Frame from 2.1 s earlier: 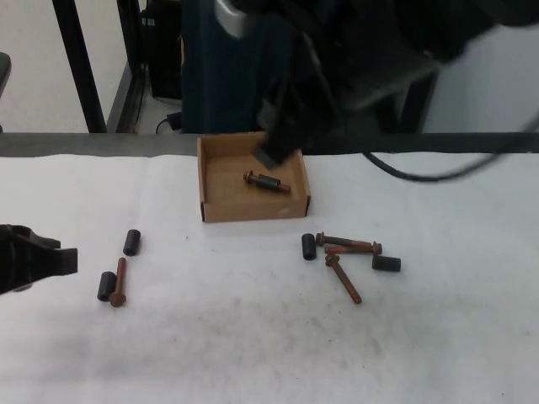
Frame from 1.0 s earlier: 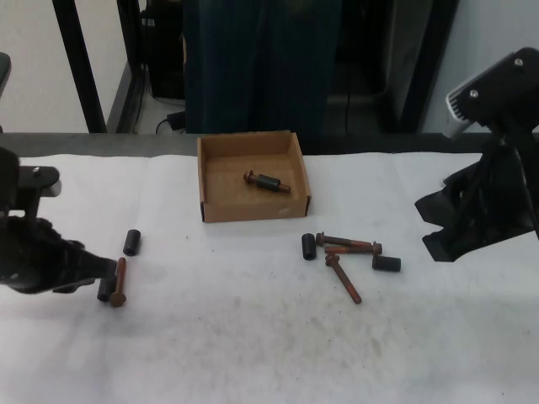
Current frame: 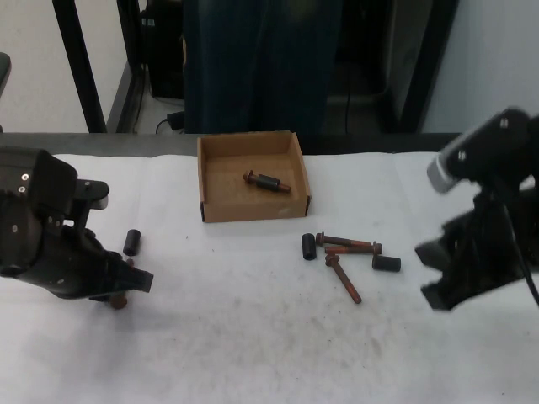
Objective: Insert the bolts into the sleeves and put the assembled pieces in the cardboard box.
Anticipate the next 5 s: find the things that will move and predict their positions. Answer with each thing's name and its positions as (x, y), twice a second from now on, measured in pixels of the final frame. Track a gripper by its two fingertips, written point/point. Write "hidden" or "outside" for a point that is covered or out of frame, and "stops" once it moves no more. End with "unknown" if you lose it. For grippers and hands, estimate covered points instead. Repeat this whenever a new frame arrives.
black sleeve: (106, 286) (106, 286) hidden (114, 284) (114, 284) (111, 276) (151, 263) (156, 295) (161, 327) (163, 339) (163, 339)
rusty bolt: (124, 284) (124, 284) (116, 285) (118, 286) (118, 286) (142, 283) (142, 283) (142, 283) (142, 283) hidden hidden
rusty bolt: (343, 278) (343, 278) (343, 278) (343, 278) (343, 278) (343, 278) (343, 278) (340, 278) (338, 278) (342, 274) (345, 257)
robot's left gripper: (104, 283)/(127, 287) (103, 280)/(125, 285) (99, 277)/(121, 283) (101, 291)/(123, 294) (100, 292)/(122, 295) (106, 273)/(122, 272) (136, 231)/(142, 230) (153, 292)/(153, 292) (153, 279)/(161, 281) (153, 301)/(169, 308) (155, 328)/(171, 339)
robot's right gripper: (425, 247)/(452, 224) (412, 294)/(436, 270) (379, 283)/(401, 262) (377, 280)/(398, 260) (375, 286)/(395, 265) (349, 267)/(369, 248) (340, 278)/(360, 262) (329, 286)/(347, 267) (327, 286)/(343, 268) (333, 268)/(338, 262) (334, 255)/(339, 250)

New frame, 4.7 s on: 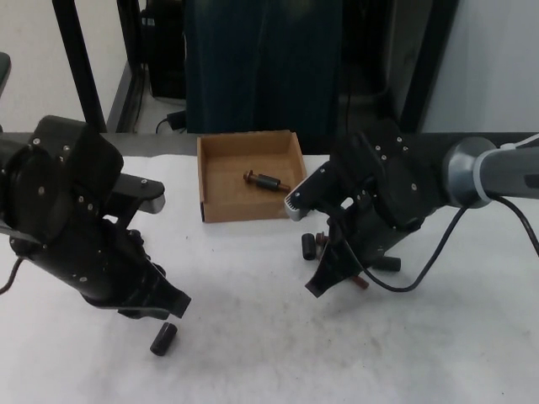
black sleeve: (163, 339) (163, 339) (163, 339) (166, 341) (167, 259) (166, 156) (163, 87) (148, 155) (139, 205) (189, 228) (249, 238)
rusty bolt: (346, 271) (344, 248) (341, 243) (340, 242) (343, 168) (347, 77) (344, 6) (309, 22) (324, 85) (335, 118) (305, 135)
robot's left gripper: (153, 303)/(169, 311) (156, 336)/(171, 347) (148, 322)/(170, 339) (165, 336)/(181, 348) (170, 313)/(183, 324) (187, 162)/(204, 169) (159, 97)/(179, 106) (147, 189)/(165, 201) (124, 208)/(141, 222) (162, 200)/(178, 220) (243, 235)/(259, 258)
robot's right gripper: (333, 266)/(338, 260) (330, 243)/(335, 237) (328, 236)/(333, 230) (328, 237)/(333, 231) (337, 236)/(342, 231) (324, 138)/(332, 134) outside outside (324, 83)/(334, 72) (356, 77)/(367, 67) (299, 121)/(308, 111)

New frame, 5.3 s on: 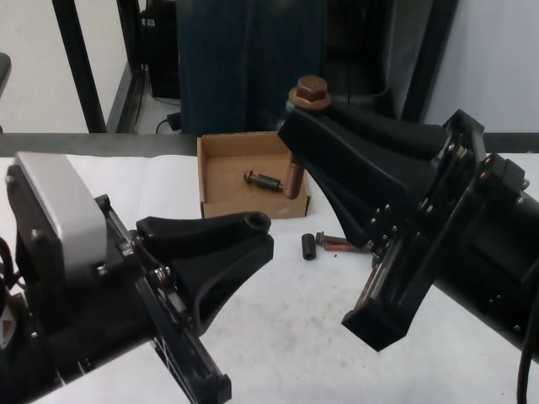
black sleeve: (255, 232) (252, 208) (261, 216) (269, 224) (274, 228) (275, 227) (272, 219) (269, 213) hidden hidden (266, 221)
rusty bolt: (302, 136) (302, 136) (294, 145) (285, 155) (282, 161) (281, 167) (277, 177) (271, 188) (269, 197) (267, 210) (266, 224)
robot's left gripper: (245, 226)/(263, 247) (242, 204)/(261, 223) (253, 214)/(270, 233) (264, 223)/(280, 245) (264, 219)/(280, 241) (267, 221)/(282, 243) (266, 215)/(282, 238) (263, 203)/(280, 229) (262, 202)/(279, 228) (263, 206)/(280, 232) (260, 207)/(278, 233)
robot's right gripper: (302, 118)/(311, 108) (302, 118)/(311, 108) (300, 120)/(310, 110) (281, 141)/(290, 130) (281, 141)/(290, 130) (281, 146)/(290, 134) (279, 154)/(289, 142) (271, 170)/(281, 159) (270, 172)/(280, 160) (258, 186)/(301, 141) (244, 213)/(285, 154)

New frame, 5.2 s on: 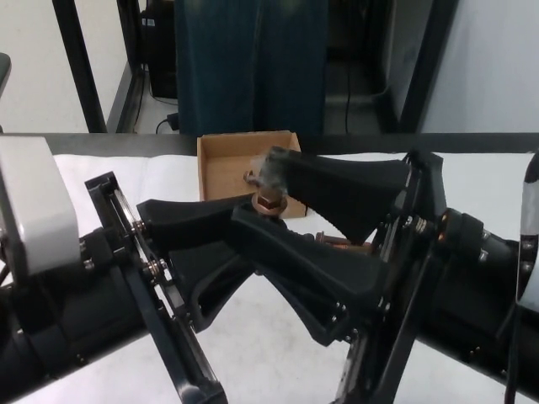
black sleeve: (266, 221) (212, 183) (183, 125) (219, 145) (236, 162) (227, 170) (233, 178) stops
rusty bolt: (265, 229) (211, 189) (183, 130) (218, 150) (236, 167) (226, 175) (231, 183) stops
robot's left gripper: (258, 209)/(276, 233) (192, 171)/(213, 185) (182, 117)/(200, 121) (221, 145)/(236, 148) (243, 162)/(256, 163) (227, 172)/(240, 173) (227, 158)/(254, 158) (239, 29)/(272, 45) (276, 58)/(299, 87) (79, 78)/(103, 87) (13, 217)/(28, 218)
robot's right gripper: (239, 223)/(278, 161) (291, 131)/(347, 78) (376, 52)/(438, 12) (385, 113)/(436, 78) (410, 134)/(461, 104) (410, 137)/(461, 107) (410, 137)/(461, 107) (402, 176)/(448, 146) (400, 135)/(448, 102) (417, 86)/(472, 54) (370, 187)/(410, 156)

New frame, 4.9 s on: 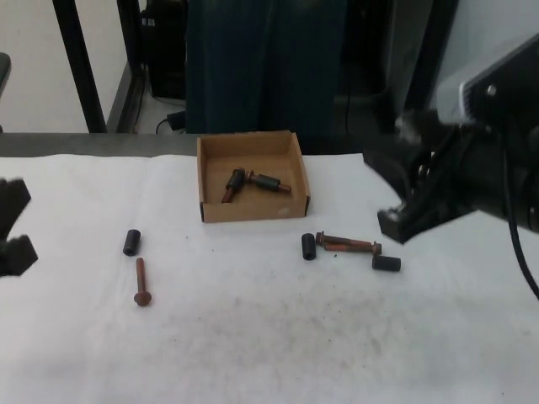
robot's left gripper: (3, 181)/(19, 183) (46, 278)/(59, 277) (87, 310)/(100, 310) (87, 306)/(100, 307) (87, 298)/(101, 299) (88, 290)/(101, 290) stops
robot's right gripper: (371, 166)/(413, 136) (364, 257)/(397, 226) (378, 271)/(395, 232) (395, 240)/(402, 220) (420, 241)/(432, 221) (374, 250)/(385, 230) (354, 217)/(365, 196) (369, 254)/(373, 232) (379, 242)/(384, 221) (386, 220)/(394, 200) (383, 239)/(387, 217)

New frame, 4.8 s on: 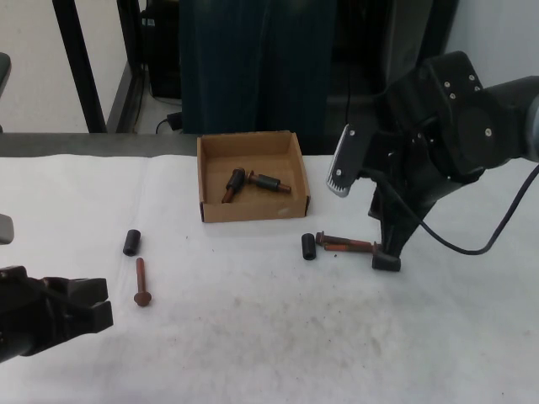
black sleeve: (387, 263) (387, 263) (387, 263) (387, 263) (387, 263) (387, 264) (386, 265) (386, 267) (381, 267) (377, 256) (383, 236)
robot's right gripper: (378, 214)/(385, 193) (393, 252)/(396, 231) (392, 250)/(396, 230) (395, 263)/(398, 243) (406, 262)/(408, 244) (390, 266)/(392, 249) (394, 255)/(395, 238) (389, 277)/(390, 261) (386, 281)/(387, 267) (371, 265)/(373, 250) (385, 248)/(393, 234)

